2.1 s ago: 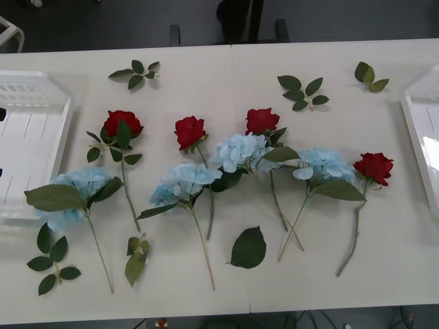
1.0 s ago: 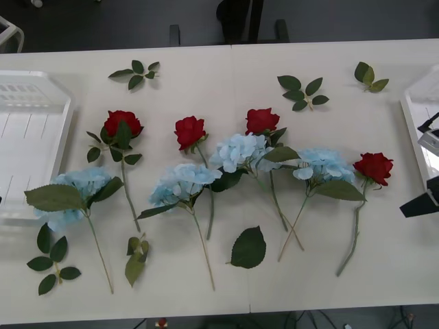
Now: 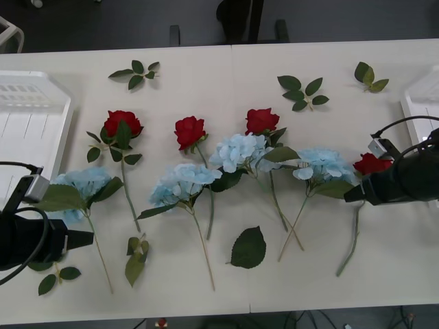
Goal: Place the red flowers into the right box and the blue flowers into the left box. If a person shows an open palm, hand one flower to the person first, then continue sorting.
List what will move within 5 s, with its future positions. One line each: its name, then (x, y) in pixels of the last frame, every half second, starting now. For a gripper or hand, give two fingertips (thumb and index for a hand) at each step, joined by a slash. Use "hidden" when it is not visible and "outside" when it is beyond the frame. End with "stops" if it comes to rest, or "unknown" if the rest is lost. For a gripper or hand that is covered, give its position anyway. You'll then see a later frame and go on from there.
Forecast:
blue hydrangea: (79, 206) (79, 206) (80, 206) (81, 205) (84, 204) (83, 194) (46, 148) (7, 113) hidden (2, 115) (5, 125)
red rose: (366, 197) (366, 197) (362, 196) (358, 194) (355, 191) (355, 190) (358, 190) (357, 190) (352, 191) (350, 190) (348, 190)
robot's left gripper: (90, 238)/(55, 238) (99, 226)/(61, 227) (107, 216)/(70, 219) (111, 214)/(76, 217) (102, 215)/(91, 216) (97, 209)/(96, 209) (37, 178)/(36, 178) outside outside outside (11, 127)/outside
robot's right gripper: (347, 197)/(378, 195) (344, 196)/(375, 197) (339, 194)/(367, 195) (352, 192)/(354, 192) (344, 176)/(348, 176) (333, 177)/(362, 167) (352, 188)/(381, 180) (347, 196)/(379, 196) (329, 196)/(361, 200) (327, 195)/(359, 200) (339, 197)/(351, 199)

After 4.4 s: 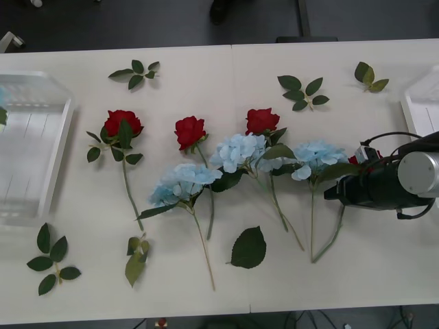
blue hydrangea: (1, 113) (5, 123) (8, 134) (8, 134) hidden hidden (8, 134) stops
red rose: (350, 191) (348, 190) (347, 189) (344, 187) (345, 185) (347, 183) (347, 184) (346, 184) (346, 184) (344, 170) (329, 97)
blue hydrangea: (316, 179) (315, 179) (315, 180) (314, 178) (311, 175) (311, 173) (311, 175) (311, 175) (311, 175) (310, 169) (306, 145)
human hand: outside outside outside outside outside outside outside (194, 34)/(207, 56) (206, 62)/(222, 84) (209, 65)/(227, 87) (202, 61)/(220, 82)
robot's left gripper: outside outside (45, 146)/(4, 149) (106, 168)/(71, 170) (132, 177)/(96, 175) (135, 165)/(100, 166) (141, 167)/(107, 168) (146, 167)/(113, 168) (133, 169)/(125, 170) (129, 170)/(129, 170) (128, 169)/(127, 169)
robot's right gripper: (327, 195)/(359, 200) (337, 196)/(352, 199) (344, 196)/(344, 196) (339, 186)/(339, 186) (327, 172)/(349, 173) (323, 173)/(355, 174) (329, 180)/(361, 180) (328, 181)/(360, 181) (344, 182)/(351, 182) (339, 176)/(340, 176) (327, 95)/(327, 95)

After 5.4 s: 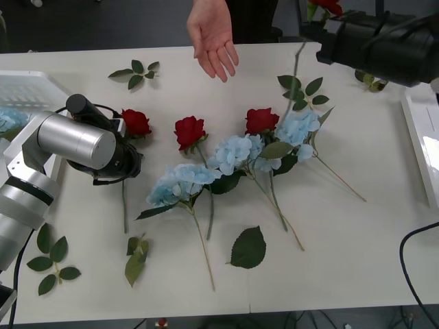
red rose: (310, 34) (259, 26) (226, 20) (220, 19) hidden hidden hidden hidden hidden hidden hidden
red rose with leaves: (130, 152) (130, 152) (130, 152) (130, 152) (131, 150) (134, 144) (137, 139) (152, 108) (204, 57) (287, 51) (305, 55)
human hand: (195, 58)/(213, 77) (228, 28)/(234, 42) (242, 6)/(242, 18) (235, 1)/(237, 13) outside outside outside outside outside outside outside
robot's left gripper: (128, 169)/(127, 169) (128, 169)/(128, 169) (128, 169)/(127, 169) (128, 169)/(127, 169) (128, 169)/(128, 169) (128, 169)/(128, 169) (128, 169)/(128, 169) (147, 125)/(147, 125) (204, 81)/(204, 81) (291, 57)/(291, 57) (313, 67)/(312, 67)
robot's right gripper: (305, 30)/(305, 29) outside outside outside (199, 25)/(215, 9) (312, 128)/(321, 100) (342, 143)/(353, 112) (325, 165)/(344, 142) (316, 168)/(336, 148) (311, 172)/(333, 152) (332, 157)/(345, 143)

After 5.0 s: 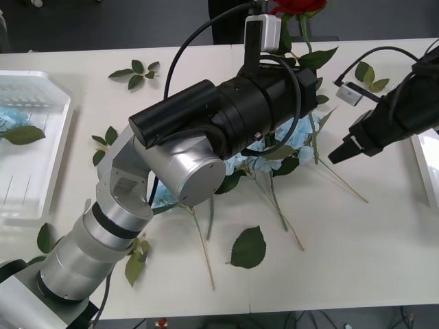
red rose with leaves: (305, 55) (305, 55) (305, 55) (305, 55) (306, 56) (333, 59) (398, 60) hidden (436, 106) (437, 108) hidden
robot's left gripper: (313, 67)/(312, 67) (313, 67)/(313, 67) (313, 67)/(313, 67) (313, 68)/(312, 68) (323, 69)/(301, 68) (338, 71)/(290, 67) (337, 68)/(288, 63) (246, 143)/(203, 142) (193, 208)/(151, 210) (185, 235)/(142, 238) (195, 232)/(156, 236)
robot's right gripper: (332, 157)/(345, 143) (346, 160)/(345, 152) (302, 150)/(300, 147) (297, 146)/(297, 146) (299, 149)/(299, 149) (343, 135)/(343, 135) outside outside outside outside (413, 145)/outside

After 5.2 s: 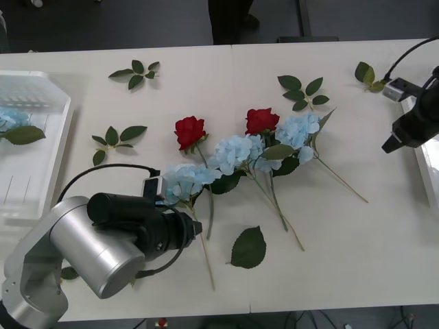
blue hydrangea: (185, 202) (185, 202) (185, 202) (188, 202) (146, 176) (103, 150) hidden hidden hidden hidden hidden
blue hydrangea: (307, 145) (307, 145) (307, 145) (305, 143) (306, 143) (308, 143) (297, 110) (283, 68) (245, 46) (190, 36) (156, 31)
robot's left gripper: (198, 227)/(161, 231) (207, 217)/(170, 218) (208, 220)/(173, 219) (200, 218)/(185, 218) (192, 218)/(192, 218) (131, 197)/(130, 197) outside outside outside (16, 132)/outside (138, 167)/(114, 144)
robot's right gripper: (385, 149)/(414, 130) (350, 178)/(372, 156) (295, 172)/(319, 154) (293, 161)/(318, 145) (304, 163)/(328, 146) (317, 157)/(324, 152) (320, 156)/(320, 156) (293, 105)/(294, 105) (241, 71)/(241, 71) (172, 48)/(172, 48) (153, 49)/(153, 49)

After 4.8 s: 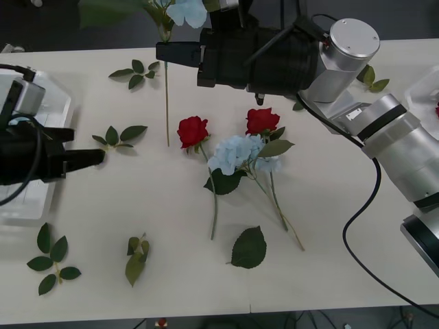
blue hydrangea: (156, 31) (154, 32) (154, 32) (155, 31) (141, 31) (62, 38) (10, 59) hidden (11, 113) stops
robot's left gripper: (95, 153)/(70, 135) (180, 161)/(154, 140) (187, 131)/(171, 120) (177, 122)/(177, 121) (177, 120)/(177, 120) (98, 121)/(98, 121) outside outside outside outside (21, 161)/outside
robot's right gripper: (156, 46)/(156, 46) (152, 49)/(152, 49) (152, 49)/(152, 49) (152, 48)/(152, 48) (148, 43)/(155, 40) (149, 61)/(165, 56) (234, 124)/(255, 111) (304, 136)/(324, 110) (318, 149)/(335, 120) (310, 166)/(332, 141) (303, 177)/(328, 153)

